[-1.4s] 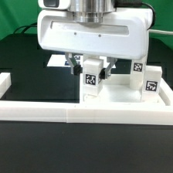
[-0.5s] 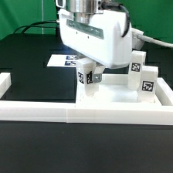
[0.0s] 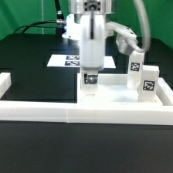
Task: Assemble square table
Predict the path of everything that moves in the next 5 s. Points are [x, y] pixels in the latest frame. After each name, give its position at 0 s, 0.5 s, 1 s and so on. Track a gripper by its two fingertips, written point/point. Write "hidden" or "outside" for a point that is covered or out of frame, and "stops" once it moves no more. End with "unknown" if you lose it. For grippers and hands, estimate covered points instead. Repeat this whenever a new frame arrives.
white table leg with tags: [89, 79] [91, 79] [93, 79] [94, 79] [94, 79] [93, 79] [90, 79] [95, 80] [98, 80] [100, 80] [100, 80]
white square tabletop with legs: [118, 91] [118, 91] [118, 91] [118, 91] [118, 91] [119, 91] [120, 91] [127, 92] [129, 92] stops
gripper: [92, 76]/[92, 81] [93, 74]/[92, 83] [88, 72]/[92, 81] [82, 70]/[101, 76] [75, 73]/[108, 73] [73, 73]/[105, 73] [82, 73]/[96, 74] [97, 72]/[103, 77] [106, 73]/[105, 79] [95, 68]/[108, 75] [87, 68]/[113, 73]

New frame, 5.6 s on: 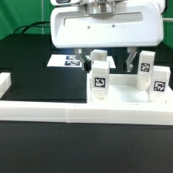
white table leg with tags: [100, 81] [99, 81] [101, 81] [102, 80] [105, 80] [106, 81] [100, 82] [100, 82] [98, 81] [96, 81] [96, 81]
gripper: [90, 70]/[123, 71] [73, 78]/[107, 79] [84, 78]/[98, 79] [86, 78]/[97, 81] [107, 78]/[109, 84] [111, 80]/[108, 87] [105, 74]/[119, 83] [99, 76]/[122, 82] [84, 78]/[112, 83] [89, 80]/[104, 84] [95, 80]/[99, 84]

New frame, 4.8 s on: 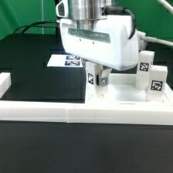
white table leg with tags: [95, 81] [97, 81] [100, 81] [100, 81] [100, 81] [99, 81] [99, 82] [99, 82] [100, 82] stops
gripper: [93, 81]/[100, 84] [98, 80]/[97, 85] [99, 79]/[97, 87] [94, 80]/[107, 88] [83, 80]/[113, 83] [90, 80]/[103, 82] [93, 80]/[98, 84] [96, 79]/[92, 85] [94, 77]/[104, 84] [86, 79]/[110, 84] [83, 81]/[114, 84]

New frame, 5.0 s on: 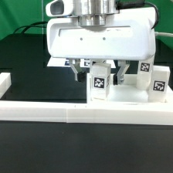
white table leg with tags: [101, 82] [101, 82] [100, 82] [100, 83] [99, 83] [99, 84] [99, 84] [99, 84] [96, 83] [98, 84] [100, 85]
gripper: [83, 81]/[114, 84] [83, 78]/[113, 81] [91, 79]/[102, 82] [91, 77]/[96, 83] [95, 76]/[91, 83] [100, 74]/[94, 87] [99, 74]/[110, 85] [80, 78]/[110, 83] [86, 79]/[102, 83] [93, 79]/[100, 84] [98, 79]/[96, 85]

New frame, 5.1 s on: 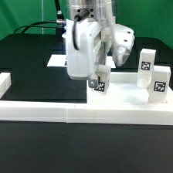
white square tabletop with legs: [129, 91] [129, 89] [127, 92] [127, 92] [127, 92] [127, 92] [128, 92] [129, 90] [129, 89] [127, 90] [125, 91]
gripper: [98, 78]/[95, 85] [100, 78]/[92, 84] [103, 76]/[91, 86] [99, 77]/[98, 89] [89, 78]/[110, 88] [91, 80]/[106, 85] [96, 81]/[102, 86] [101, 80]/[98, 86] [102, 80]/[95, 85] [102, 78]/[93, 85] [105, 76]/[89, 88]

